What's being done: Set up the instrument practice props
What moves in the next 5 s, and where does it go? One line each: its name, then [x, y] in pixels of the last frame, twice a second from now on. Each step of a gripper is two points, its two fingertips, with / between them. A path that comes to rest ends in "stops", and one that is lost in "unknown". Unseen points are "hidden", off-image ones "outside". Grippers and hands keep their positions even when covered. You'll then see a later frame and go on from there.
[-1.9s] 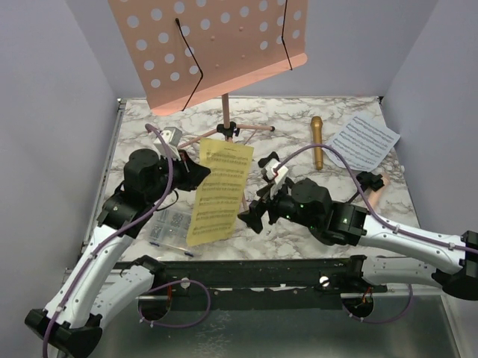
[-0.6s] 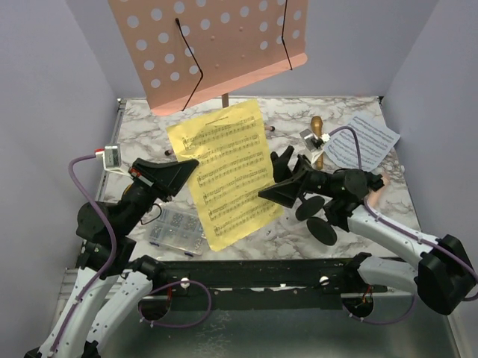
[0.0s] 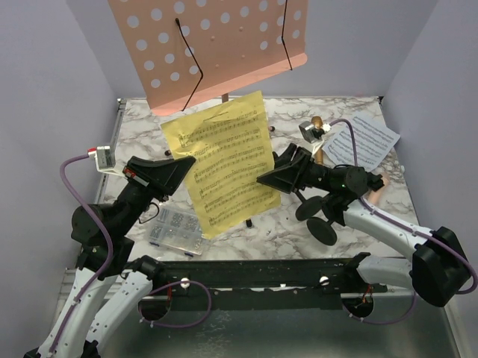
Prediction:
yellow sheet music: [225, 163] [240, 136] [250, 92] [252, 55] [248, 36] [245, 27] [244, 22] [249, 20] stops
robot's left gripper: [193, 155]/[193, 155] [185, 151]/[193, 153] [171, 118]/[184, 111] [186, 83]/[197, 73] [192, 64]/[197, 59] [196, 59]/[198, 57] [198, 52]/[198, 52] [195, 62]/[201, 59] [194, 62]/[201, 58] [205, 56]/[205, 56] [210, 61]/[210, 61]
robot's right gripper: [257, 177]/[254, 172] [262, 161]/[262, 161] [278, 117]/[278, 117] [275, 77]/[275, 77] [278, 50]/[278, 50] [276, 39]/[276, 39] [271, 34]/[271, 34] [278, 33]/[278, 33] [279, 32]/[279, 32] [279, 31]/[279, 31] [276, 29]/[276, 29]

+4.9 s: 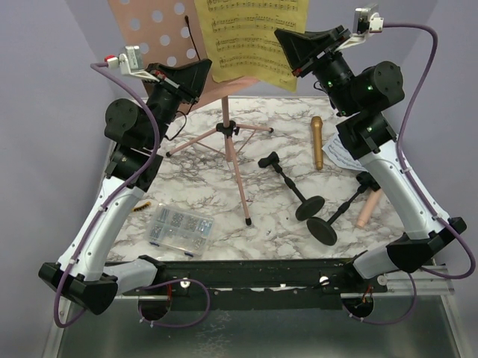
yellow sheet music: [252, 16] [236, 24] [220, 32] [204, 36] [194, 37] [190, 41] [184, 40] [182, 40] [180, 41] [178, 45] [178, 45]
robot's left gripper: [208, 59]/[208, 59] [211, 69]/[211, 69] [213, 70]/[213, 70] [213, 70]/[213, 70] [213, 70]/[213, 70] [212, 70]/[212, 70] [201, 70]/[209, 74] [184, 69]/[201, 77] [175, 75]/[195, 80] [159, 91]/[178, 96] [142, 147]/[164, 156]
robot's right gripper: [278, 28]/[279, 28] [264, 34]/[264, 34] [245, 43]/[245, 43] [230, 47]/[230, 47] [222, 47]/[222, 47] [213, 55]/[213, 55] [214, 51]/[214, 51] [213, 52]/[213, 52] [211, 56]/[217, 45] [231, 61]/[249, 46] [271, 150]/[293, 137]

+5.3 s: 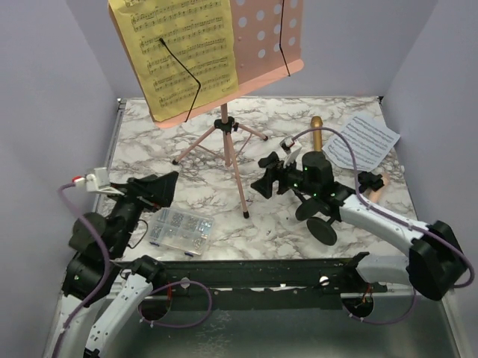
yellow sheet music: [178, 45] [178, 45] [172, 41] [159, 31] [154, 25] stops
white sheet music: [361, 142] [361, 142] [361, 142] [361, 142] [361, 142] [361, 142] [361, 142] [361, 142] [361, 142] [356, 136] [353, 131]
pink music stand: [214, 95] [214, 95] [211, 92] [201, 87] stops
robot's left gripper: [156, 174]/[177, 172] [191, 199]/[207, 187] [199, 183]/[210, 167] [185, 154]/[194, 136] [178, 159]/[188, 139] [164, 168]/[179, 151] [197, 181]/[212, 177] [234, 178]/[246, 188] [279, 209]/[291, 228] [296, 177]/[312, 203] [294, 174]/[310, 201]
robot's right gripper: [251, 184]/[267, 174] [237, 189]/[244, 184] [231, 190]/[233, 188] [217, 187]/[218, 186] [211, 183]/[212, 183] [216, 182]/[233, 175] [332, 132]/[351, 144] [390, 152]/[400, 174] [379, 151]/[386, 169] [365, 148]/[368, 156] [360, 149]/[360, 149]

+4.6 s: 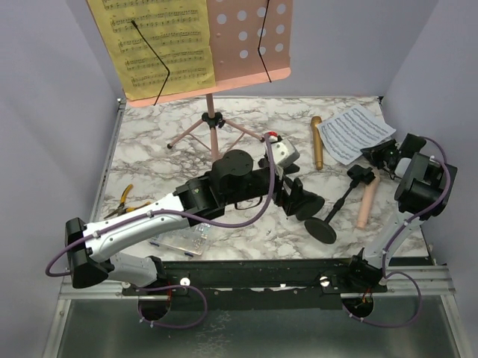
white sheet music: [355, 133] [352, 130] [345, 141] [337, 154] [331, 165] [330, 164] [324, 154] [337, 132] [276, 174] [274, 182] [274, 183]
robot's left gripper: [300, 169]/[317, 196] [287, 173]/[305, 199] [266, 154]/[291, 176] [267, 156]/[291, 178] [267, 156]/[291, 178] [268, 157]/[292, 179] [268, 157]/[292, 179] [262, 152]/[288, 172] [220, 176]/[238, 183] [242, 196]/[253, 203] [257, 191]/[260, 194]
robot's right gripper: [362, 151]/[363, 153] [360, 142]/[360, 142] [356, 143]/[356, 143] [342, 179]/[342, 179] [339, 179]/[340, 183] [342, 172]/[344, 184] [328, 164]/[331, 172] [342, 134]/[342, 134] [299, 179]/[299, 179] [296, 184]/[296, 184] [301, 189]/[301, 189]

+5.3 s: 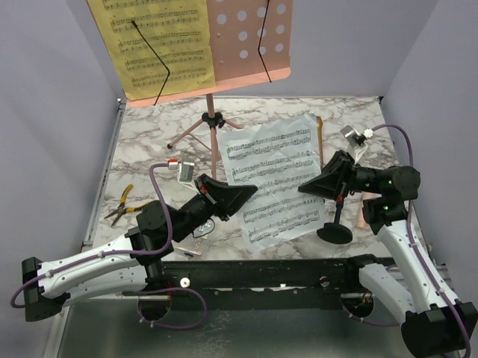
white sheet music: [273, 182] [259, 189] [245, 195] [248, 185] [241, 157] [229, 131] [207, 99] [227, 60] [228, 31] [226, 23] [239, 21]
robot's left gripper: [256, 187]/[256, 187] [245, 179]/[245, 179] [240, 192]/[240, 192] [243, 189]/[243, 189] [232, 162]/[232, 162] [217, 139]/[217, 139] [201, 113]/[201, 113] [217, 80]/[217, 80] [200, 42]/[200, 42] [199, 21]/[199, 21] [218, 16]/[218, 16]
robot's right gripper: [299, 186]/[299, 185] [299, 159]/[304, 153] [304, 119]/[318, 121] [289, 59]/[296, 60] [264, 34]/[267, 35] [260, 28]/[262, 29] [258, 23]/[259, 23] stops

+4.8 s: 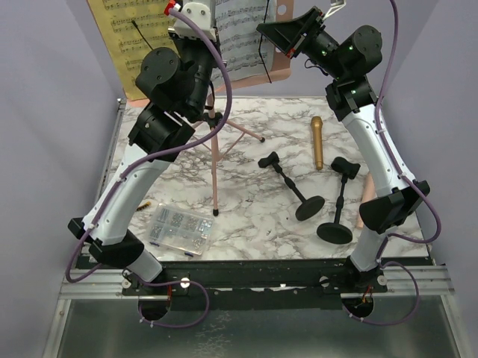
yellow sheet music: [154, 25] [154, 25] [154, 25] [154, 25] [154, 25] [154, 25] [154, 25] [148, 23] [133, 18] [121, 13] [121, 13]
white sheet music: [236, 21] [243, 21] [245, 21] [243, 22] [243, 22] [243, 22] [243, 22] [236, 21] [219, 19] [205, 16] [205, 16]
pink music stand: [199, 84] [199, 84] [199, 84] [199, 84] [199, 84] [199, 84] [199, 84] [194, 83] [183, 78] [174, 75] [174, 75]
robot's left gripper: [211, 18]/[211, 18] [224, 13]/[224, 13] [223, 13]/[223, 13] [212, 16]/[231, 20] [169, 67]/[205, 74] [191, 190]/[215, 187] [198, 170]/[218, 165] [177, 160]/[200, 157] [163, 162]/[186, 156] [163, 162]/[187, 156] [172, 165]/[198, 160]
robot's right gripper: [259, 25]/[259, 25] [259, 26]/[259, 26] [257, 25]/[258, 24] [262, 36]/[267, 34] [288, 112]/[307, 104] [247, 175]/[261, 172] [213, 202]/[221, 198] [202, 200]/[204, 198] [173, 186]/[176, 185] [193, 193]/[208, 183] [227, 137]/[239, 127]

